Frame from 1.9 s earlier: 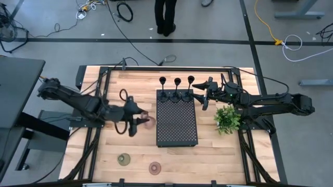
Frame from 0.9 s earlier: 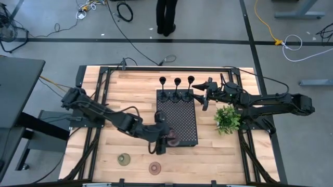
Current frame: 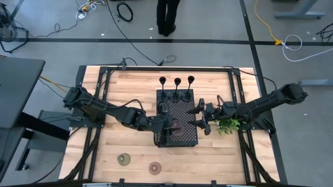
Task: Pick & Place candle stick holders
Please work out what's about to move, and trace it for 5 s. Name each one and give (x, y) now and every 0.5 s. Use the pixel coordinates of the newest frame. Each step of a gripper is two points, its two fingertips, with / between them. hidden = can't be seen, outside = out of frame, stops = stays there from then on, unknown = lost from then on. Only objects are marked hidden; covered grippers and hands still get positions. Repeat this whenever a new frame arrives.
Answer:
mauve glass candlestick holder: (177, 127) (177, 128) (177, 128) (176, 128) (175, 128) (179, 131) (183, 133) (188, 134) (192, 132) (191, 134) (190, 134)
robot's left gripper: (179, 121)/(180, 127) (179, 121)/(180, 127) (178, 122)/(179, 128) (178, 122)/(179, 129) (177, 124)/(177, 131) (177, 124)/(176, 135) (170, 120)/(171, 132) stops
robot's right gripper: (187, 121)/(186, 112) (172, 132)/(170, 122) (170, 133)/(169, 125) (171, 135)/(170, 128) (172, 136)/(171, 129) (175, 137)/(174, 133) (178, 138)/(178, 134) (185, 136)/(186, 132) (190, 131)/(192, 127) (189, 134)/(190, 130) (188, 136)/(190, 128)

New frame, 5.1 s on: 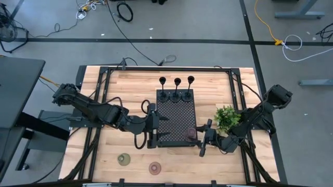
robot's left gripper: (170, 120)/(170, 132) (169, 122)/(169, 134) (159, 128)/(160, 140) (150, 132)/(152, 144) (140, 140)/(143, 151) (127, 153)/(130, 162) (120, 156)/(124, 165) (118, 156)/(122, 164) (121, 155)/(126, 163) (126, 156)/(128, 160) (128, 157)/(130, 161)
robot's right gripper: (187, 137)/(190, 128) (187, 138)/(190, 128) (190, 138)/(192, 128) (192, 137)/(195, 128) (196, 138)/(200, 129) stops

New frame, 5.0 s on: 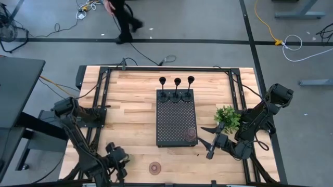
green glass candlestick holder: (124, 160) (138, 154) (147, 145) (166, 136) (171, 135) (175, 135) (177, 136) stops
robot's left gripper: (128, 157)/(130, 161) (138, 152)/(139, 157) (148, 143)/(149, 149) (167, 134)/(167, 139) (175, 129)/(175, 134) (177, 131)/(178, 136) (178, 131)/(179, 136) (178, 132)/(179, 138) (180, 130)/(181, 136) stops

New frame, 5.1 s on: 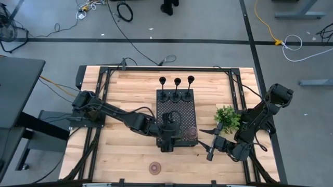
robot's left gripper: (180, 128)/(181, 138) (179, 126)/(179, 136) (160, 129)/(162, 139) (144, 149)/(146, 160) (145, 169)/(146, 181) (150, 168)/(151, 179) (150, 165)/(152, 175) (154, 161)/(156, 171) (156, 161)/(159, 169) stops

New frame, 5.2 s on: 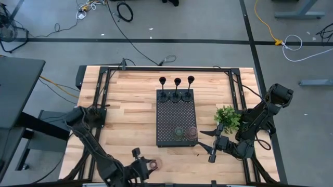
pink glass candlestick holder: (155, 164) (160, 149) (162, 140) (164, 137) stops
robot's left gripper: (156, 161)/(158, 167) (158, 148)/(160, 153) (165, 132)/(167, 136) (166, 129)/(168, 133) (166, 129)/(169, 135) (166, 129)/(169, 135) (166, 127)/(170, 134) (165, 128)/(169, 137) (164, 128)/(167, 137) (150, 108)/(154, 118) (132, 100)/(137, 109)
robot's right gripper: (197, 142)/(200, 132) (197, 142)/(200, 132) (197, 142)/(200, 132) (197, 142)/(200, 132) (197, 142)/(200, 132) (197, 142)/(200, 132) (197, 142)/(200, 132) (197, 142)/(200, 132) (198, 141)/(201, 131) (214, 123)/(218, 114) (226, 113)/(228, 104)

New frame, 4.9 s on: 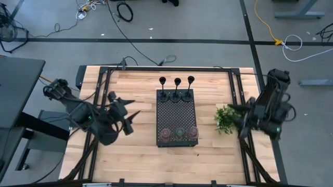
robot's left gripper: (136, 101)/(141, 111) (121, 95)/(126, 103) (115, 91)/(120, 98) (115, 91)/(119, 98) (117, 96)/(121, 102) (121, 103)/(124, 110) (123, 117)/(124, 124) (119, 127)/(119, 134) (123, 121)/(124, 126) (125, 110)/(127, 113) (126, 115)/(127, 117)
robot's right gripper: (224, 116)/(227, 107) (226, 106)/(229, 97) (229, 92)/(233, 85) (228, 89)/(233, 83) (221, 97)/(226, 90) (218, 99)/(223, 93) (218, 99)/(223, 93) (222, 93)/(226, 88) (232, 80)/(237, 78) (238, 74)/(245, 74) (239, 74)/(245, 74)

